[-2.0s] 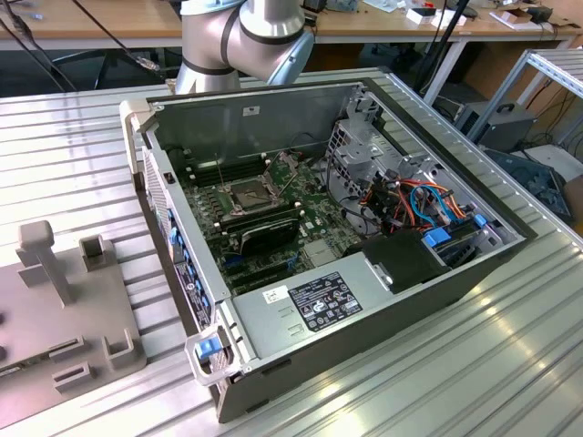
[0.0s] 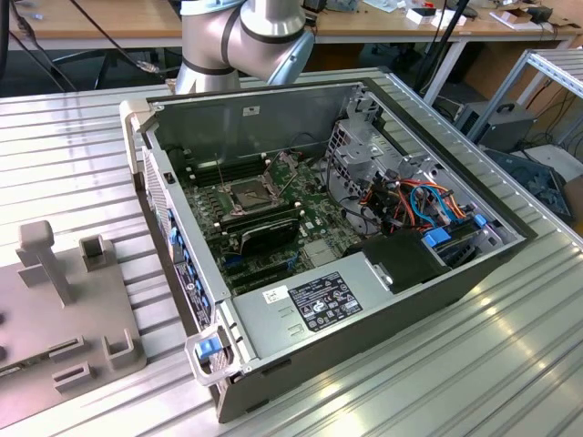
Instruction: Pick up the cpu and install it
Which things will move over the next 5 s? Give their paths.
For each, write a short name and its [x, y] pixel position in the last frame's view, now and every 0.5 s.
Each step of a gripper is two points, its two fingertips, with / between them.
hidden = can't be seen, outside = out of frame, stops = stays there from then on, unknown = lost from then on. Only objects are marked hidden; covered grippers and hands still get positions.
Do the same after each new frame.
gripper: outside outside outside outside outside outside outside outside outside [2, 221]/outside [5, 220]/outside

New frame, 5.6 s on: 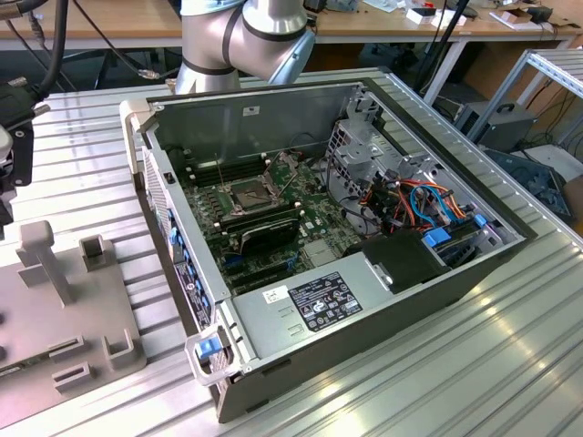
gripper: [7, 220]/outside [10, 219]/outside [9, 218]/outside [8, 217]/outside [10, 216]/outside [13, 216]/outside [16, 215]/outside [18, 215]/outside [21, 214]/outside stops

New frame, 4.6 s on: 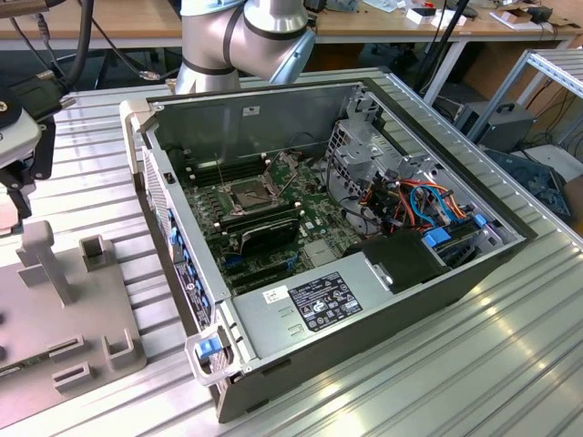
silver square CPU: [2, 218] [3, 218] [3, 218] [4, 217] [5, 217] [10, 215] [16, 213] [22, 211] [33, 209] [44, 206] [55, 204]
gripper: [24, 214]/outside [26, 213]/outside [28, 213]/outside [29, 212]/outside [31, 212]/outside [36, 211]/outside [45, 209]/outside [55, 207]/outside [65, 205]/[8, 218] [67, 204]/[10, 217] [77, 202]/[21, 215]

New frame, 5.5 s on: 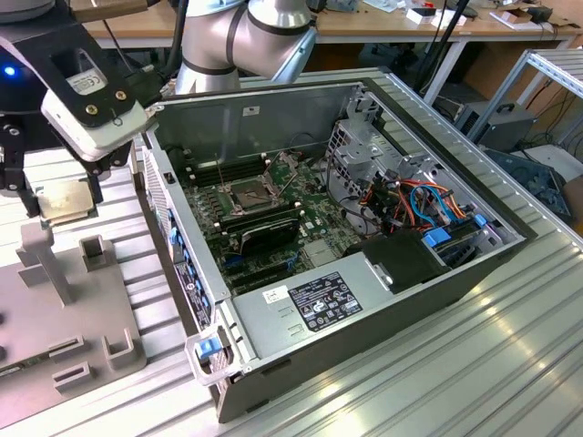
silver square CPU: [66, 201] [86, 197] [107, 194] [126, 190] [144, 186] [162, 183] [180, 179] [194, 176] [204, 174] [210, 173] [213, 172]
gripper: [92, 199]/[38, 211] [110, 195]/[58, 207] [132, 191]/[82, 202] [148, 187]/[100, 198] [167, 183]/[121, 194] [186, 179]/[143, 189] [200, 176]/[158, 186] [211, 174]/[171, 183] [223, 172]/[183, 181] [227, 171]/[188, 180] [229, 170]/[191, 179]

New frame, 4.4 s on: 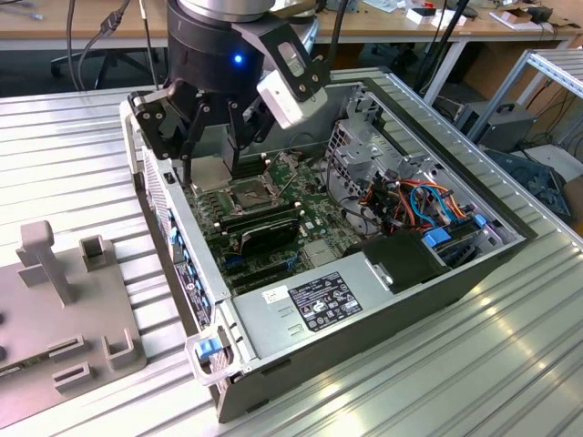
silver square CPU: [210, 173] [212, 172] [215, 172] [216, 172] [217, 171] [219, 171] [221, 171] [223, 170] [229, 169] [239, 168] [255, 165]
gripper: [227, 171]/[187, 180] [229, 170]/[190, 179] [232, 170]/[193, 179] [233, 170]/[194, 178] [233, 170]/[195, 178] [235, 169]/[196, 178] [235, 169]/[197, 178] [238, 169]/[200, 177] [244, 167]/[207, 176] [255, 165]/[219, 173] [270, 162]/[235, 170]

